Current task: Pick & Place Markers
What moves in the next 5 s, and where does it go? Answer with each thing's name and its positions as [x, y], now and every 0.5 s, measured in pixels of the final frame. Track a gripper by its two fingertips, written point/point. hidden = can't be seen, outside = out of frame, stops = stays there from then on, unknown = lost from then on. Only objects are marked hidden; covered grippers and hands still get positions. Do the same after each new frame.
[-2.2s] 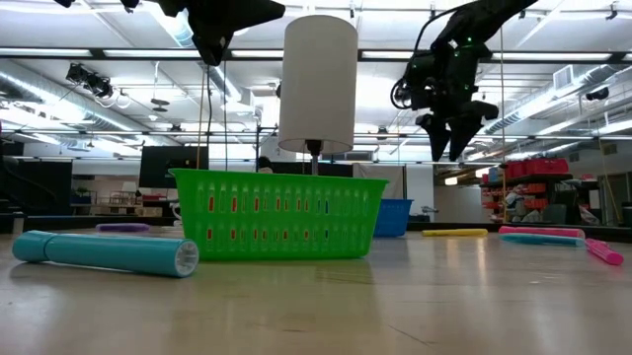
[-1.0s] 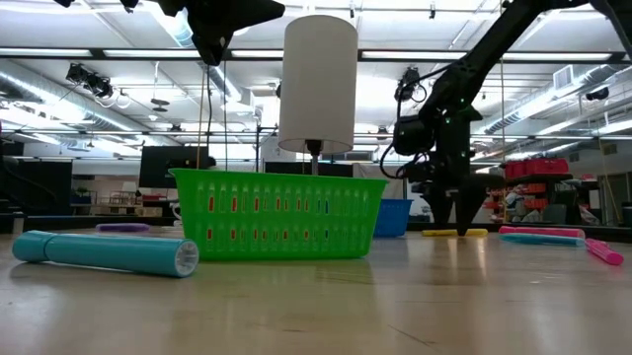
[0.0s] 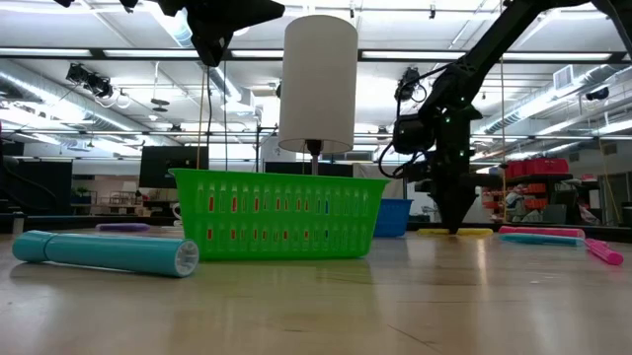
yellow marker: [455, 232] [480, 177] [478, 125] [436, 60] [401, 4] hidden hidden hidden hidden hidden [316, 12]
robot's left gripper: [284, 9]/outside [284, 10]/outside [284, 9]/outside outside outside outside outside outside outside outside outside
robot's right gripper: [453, 230]/[451, 230] [477, 175]/[475, 175] [486, 123]/[483, 124] [422, 56]/[420, 58] outside outside outside outside outside outside outside

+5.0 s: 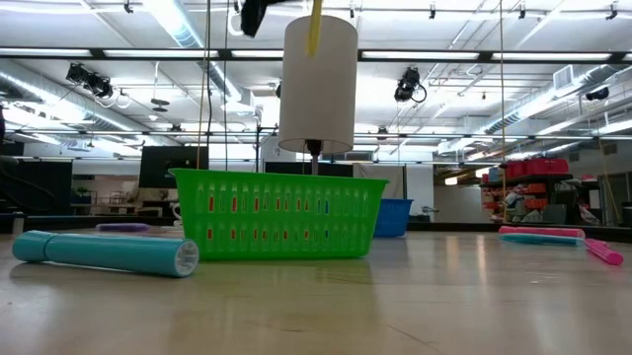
yellow marker: [316, 12] [266, 90] [239, 116] [237, 151] [243, 147] [243, 154] [245, 168] hidden hidden hidden hidden
robot's left gripper: outside [288, 77]/[290, 75] [260, 112]/[261, 110] [260, 145]/[262, 144] [273, 145]/[274, 144] [269, 149]/[270, 148] [271, 171]/[272, 171] [267, 172]/[278, 171] [268, 160]/[279, 155] [289, 89]/[299, 85] [273, 48]/[281, 37]

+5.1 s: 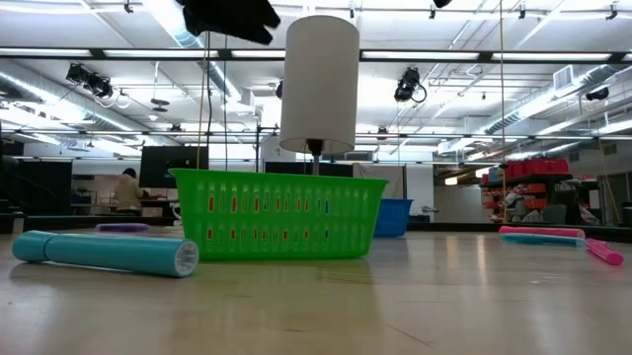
pink marker: [603, 251] [603, 251] [603, 251] [603, 251] [603, 251] [603, 251] [603, 251] [601, 252] [598, 252] [583, 231] [516, 125]
robot's left gripper: [272, 41]/[279, 26] outside stops
robot's right gripper: outside outside [523, 27]/[483, 49] [582, 61]/[530, 78] [593, 84]/[537, 97] [605, 143]/[545, 149] [621, 196]/[556, 196] [630, 260]/[562, 253] [612, 266]/[582, 262] [585, 244]/[581, 244] [517, 137]/[514, 137]

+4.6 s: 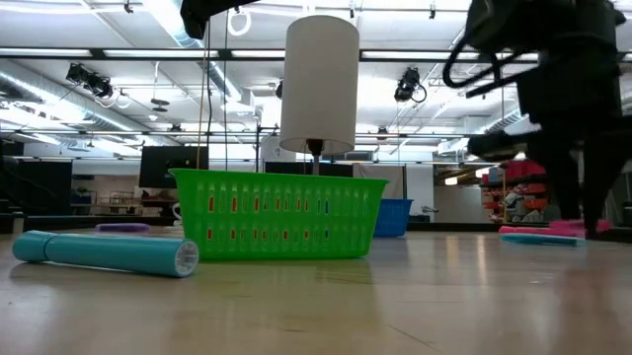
pink marker: [580, 226] [500, 100] [439, 20] [393, 0] hidden hidden hidden hidden hidden [317, 2] [278, 47]
robot's left gripper: outside outside outside outside outside outside outside outside outside outside [309, 45]/[309, 43]
robot's right gripper: [578, 230]/[574, 230] [503, 108]/[500, 109] [420, 2]/[418, 4] outside outside outside outside outside outside outside outside

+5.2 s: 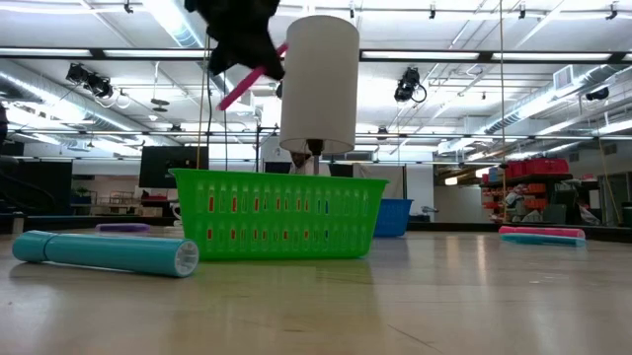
pink marker: [253, 77] [232, 114] [242, 150] [240, 162] hidden hidden hidden hidden hidden hidden hidden
robot's left gripper: [284, 74]/[284, 73] [254, 124]/[255, 123] [266, 162]/[267, 162] [262, 176]/[263, 175] [269, 176]/[277, 174] [268, 176]/[278, 173] [238, 176]/[256, 172] [229, 173]/[257, 172] [158, 156]/[189, 163] [137, 145]/[171, 153] [83, 120]/[123, 129]

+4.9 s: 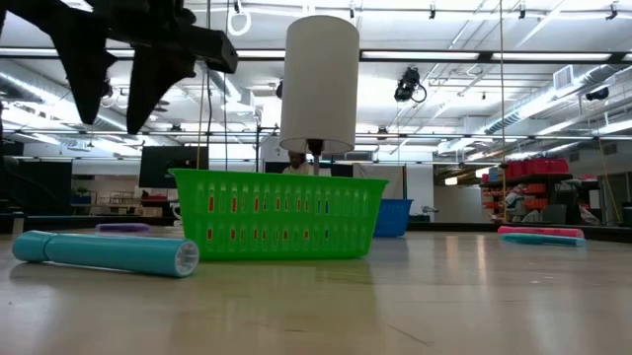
robot's left gripper: [90, 124]/[129, 133] [27, 112]/[75, 122] outside outside outside outside outside [83, 127]/[87, 125] [182, 12]/[184, 8] outside outside

